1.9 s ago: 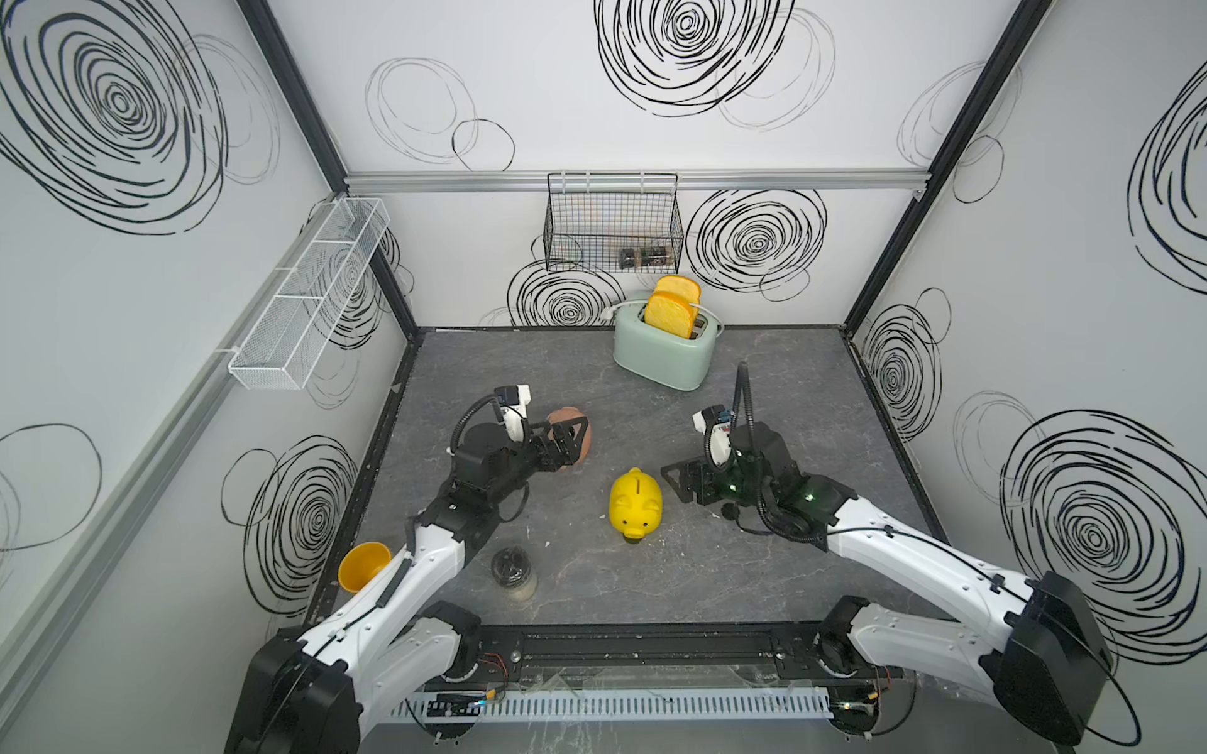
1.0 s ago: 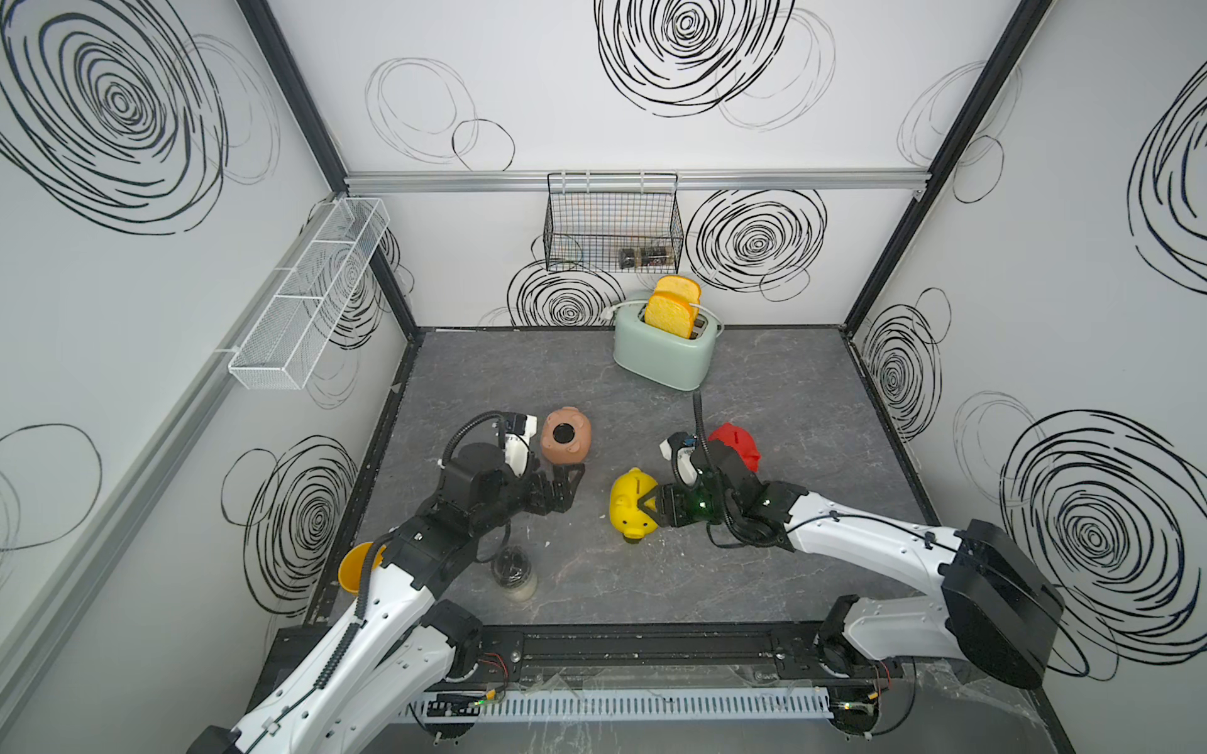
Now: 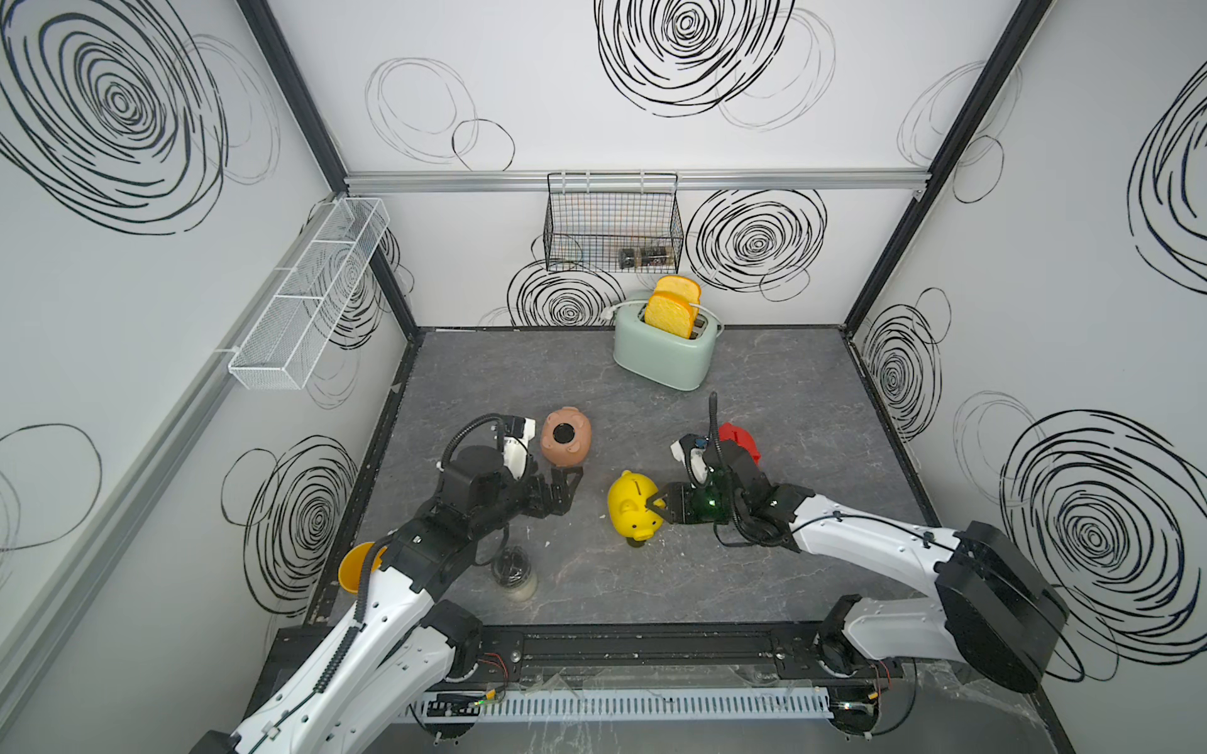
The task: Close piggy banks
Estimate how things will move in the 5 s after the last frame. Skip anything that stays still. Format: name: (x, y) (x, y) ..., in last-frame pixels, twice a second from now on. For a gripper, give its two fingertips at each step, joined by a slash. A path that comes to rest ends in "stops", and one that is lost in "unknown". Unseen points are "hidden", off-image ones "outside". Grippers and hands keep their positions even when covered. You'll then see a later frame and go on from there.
robot's right gripper: (648, 504)/(663, 503) (658, 502)/(671, 503) (661, 497)/(674, 499) (668, 497)/(681, 500) (669, 499)/(683, 502) (667, 499)/(681, 502) (661, 488)/(677, 491) (642, 475)/(673, 473) (602, 484)/(644, 467) (596, 492)/(639, 471) (607, 491)/(646, 473)

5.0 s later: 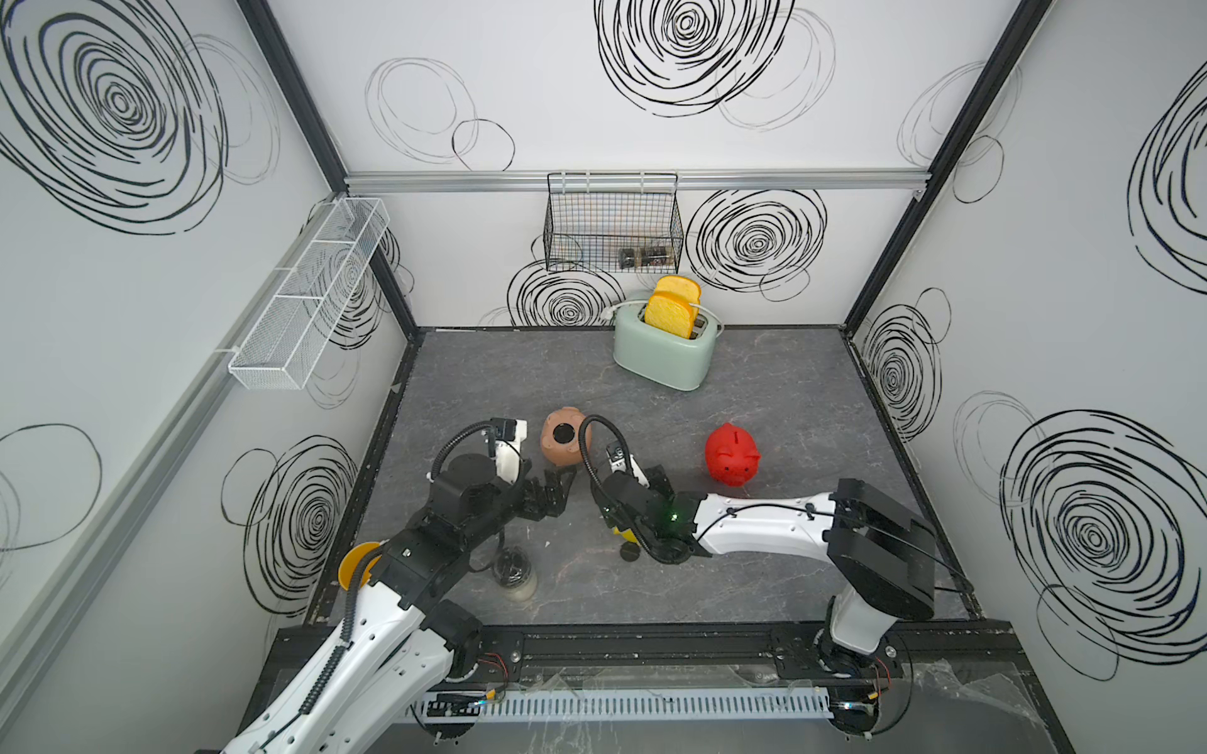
yellow piggy bank: (639, 509) (650, 501) (658, 493) stops
robot's right gripper: (607, 491)/(646, 473) (622, 472)/(653, 460) (634, 457)/(660, 451) (628, 450)/(649, 449) (630, 448)/(651, 450) (630, 449)/(651, 451) (630, 450)/(651, 453) (631, 450)/(651, 454) (632, 451)/(653, 456) (640, 448)/(662, 453) (644, 442)/(669, 445)

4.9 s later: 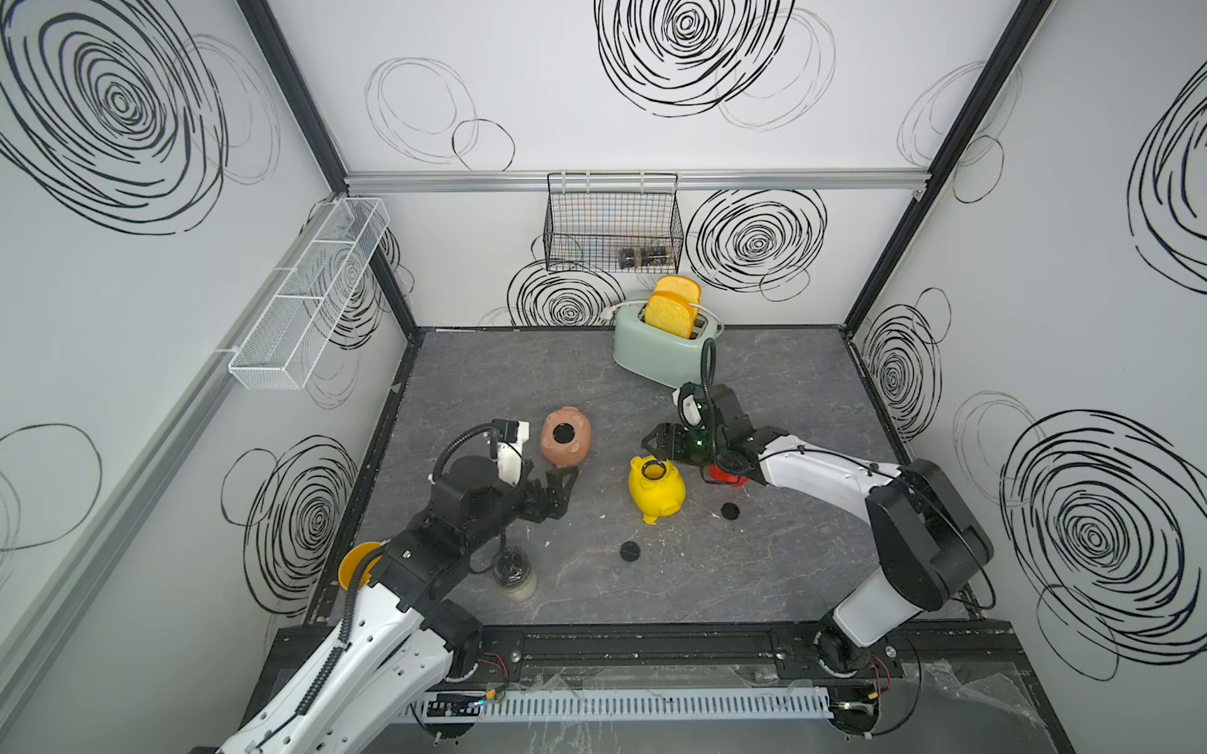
robot's left gripper: (533, 463)/(576, 470) (532, 463)/(576, 470) (533, 463)/(576, 470) (536, 464)/(579, 472) (543, 464)/(587, 472) (592, 454)/(631, 463) (612, 451)/(645, 457) (616, 444)/(643, 447) (619, 447)/(645, 450) (616, 453)/(643, 456) (613, 461)/(640, 465)
robot's right gripper: (643, 444)/(667, 448) (647, 439)/(677, 439) (648, 464)/(683, 453) (655, 488)/(685, 475) (654, 504)/(684, 489) (658, 514)/(688, 500) (658, 515)/(688, 501) (658, 515)/(688, 501) (658, 516)/(688, 503) (662, 512)/(692, 501) (665, 510)/(695, 499)

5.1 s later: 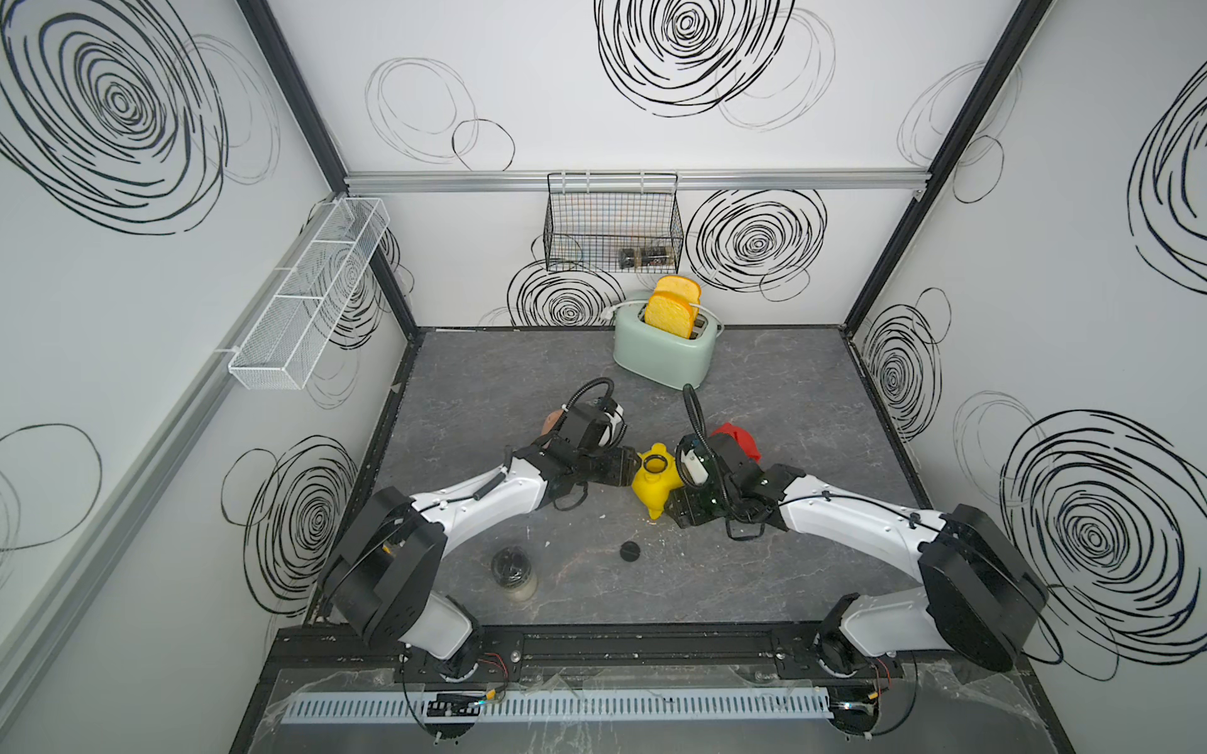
robot's left gripper: (615, 460)/(641, 464) (624, 435)/(651, 438) (632, 436)/(659, 441) (633, 440)/(661, 445) (628, 456)/(655, 461) (630, 470)/(656, 474) (627, 433)/(658, 437) (632, 437)/(663, 443) (631, 441)/(660, 446) (627, 450)/(657, 454) (629, 424)/(659, 426)

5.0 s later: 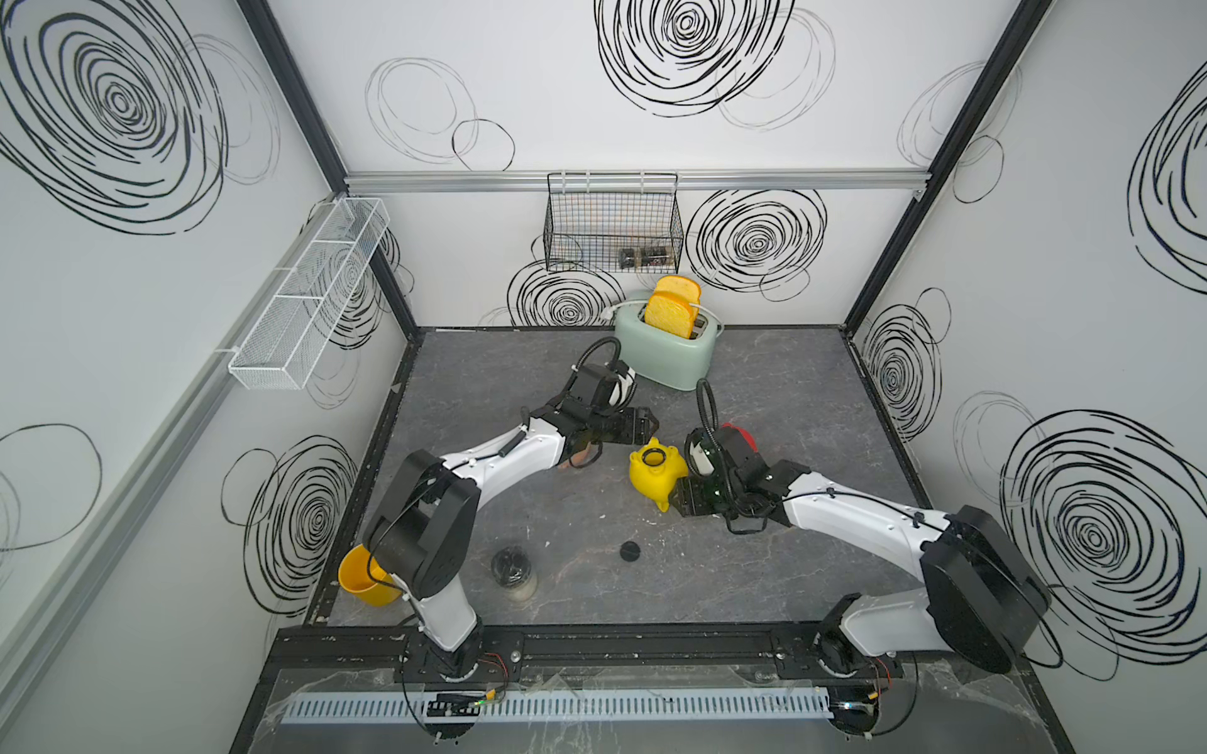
yellow piggy bank: (658, 473) (655, 476) (652, 479) (650, 477) (649, 471) (649, 466) (647, 464) (647, 463) stops
robot's left gripper: (629, 424)/(659, 426) (642, 423)/(669, 426) (636, 440)/(661, 443) (631, 439)/(658, 442) (626, 435)/(653, 437) (628, 429)/(654, 431) (629, 429)/(650, 430) (622, 428)/(642, 429) (621, 432)/(640, 433) (617, 435)/(638, 436) (614, 445)/(635, 446)
robot's right gripper: (668, 500)/(694, 497) (666, 508)/(692, 505) (668, 507)/(693, 504) (670, 505)/(695, 504) (672, 492)/(696, 494) (668, 489)/(692, 489) (651, 503)/(676, 501) (651, 492)/(676, 491) (662, 483)/(687, 484) (668, 477)/(692, 479) (667, 467)/(691, 469)

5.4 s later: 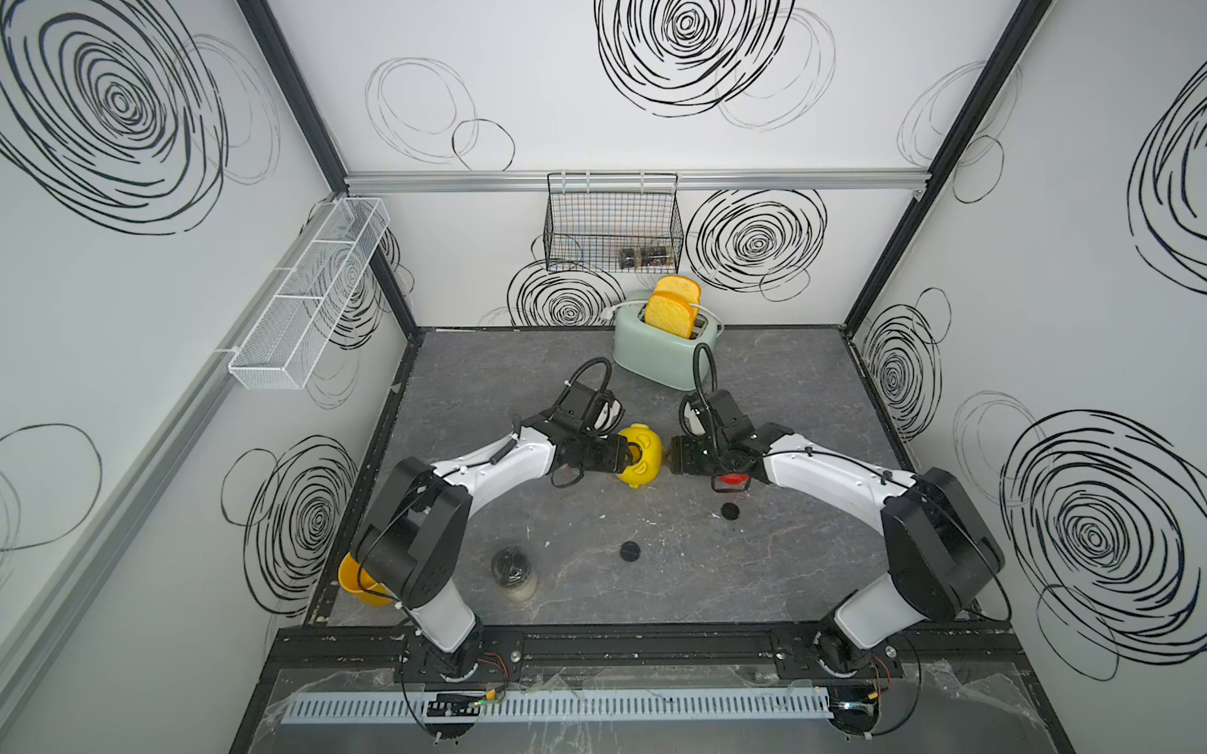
robot's left gripper: (611, 459)/(632, 460) (615, 438)/(638, 439) (627, 403)/(655, 404) (631, 419)/(658, 421) (623, 439)/(650, 439) (618, 446)/(647, 443) (611, 451)/(642, 447) (607, 466)/(639, 463) (614, 475)/(645, 474) (617, 475)/(647, 473) (608, 473)/(637, 469)
robot's right gripper: (663, 460)/(687, 461) (664, 458)/(688, 460) (668, 463)/(692, 464) (670, 470)/(695, 470) (672, 474)/(696, 474) (674, 481)/(699, 482) (672, 483)/(696, 483) stops

